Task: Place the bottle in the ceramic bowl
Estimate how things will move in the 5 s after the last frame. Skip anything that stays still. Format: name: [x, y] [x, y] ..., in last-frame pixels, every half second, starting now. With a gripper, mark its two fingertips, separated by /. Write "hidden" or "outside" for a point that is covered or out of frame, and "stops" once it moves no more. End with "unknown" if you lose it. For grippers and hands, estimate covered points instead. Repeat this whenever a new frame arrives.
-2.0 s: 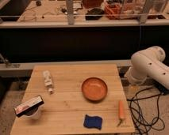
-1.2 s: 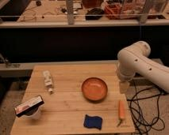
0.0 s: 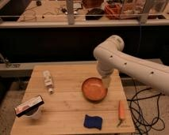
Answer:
robot's right gripper: [106, 87]/[98, 69] [100, 85]/[91, 68] [95, 83]/[86, 66] [90, 81]/[81, 65] [88, 79]/[77, 64] [83, 77]/[71, 64] [78, 76]/[66, 64] [75, 75]/[62, 64] [73, 75]/[59, 64] [70, 75]/[56, 65] [66, 74]/[52, 64]

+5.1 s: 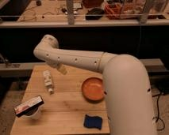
robot's right gripper: [66, 74]/[52, 64] [63, 73]/[48, 64] [61, 73]/[47, 64] [61, 73]/[46, 65] [60, 73]/[45, 66] [59, 74]/[45, 67] [59, 75]/[45, 68] [59, 76]/[45, 69] [59, 77]/[44, 70] [58, 78]/[44, 72] [58, 79]/[43, 73]

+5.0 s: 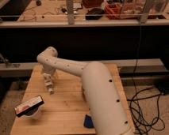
robot's right gripper: [58, 79]/[43, 73] [57, 80]/[43, 74] [57, 81]/[43, 75] [55, 81]/[45, 77] [53, 81]/[46, 79] [54, 79]/[52, 78] [55, 79]/[53, 78] [60, 79]/[51, 75] [62, 80]/[48, 74] [60, 80]/[47, 75] [59, 81]/[46, 76]

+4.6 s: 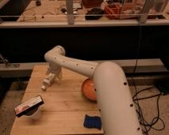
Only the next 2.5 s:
robot's right gripper: [60, 79]/[49, 75] [60, 82]/[45, 76] [59, 81]/[44, 76] [59, 83]/[44, 77] [58, 84]/[45, 79] [56, 83]/[48, 80]

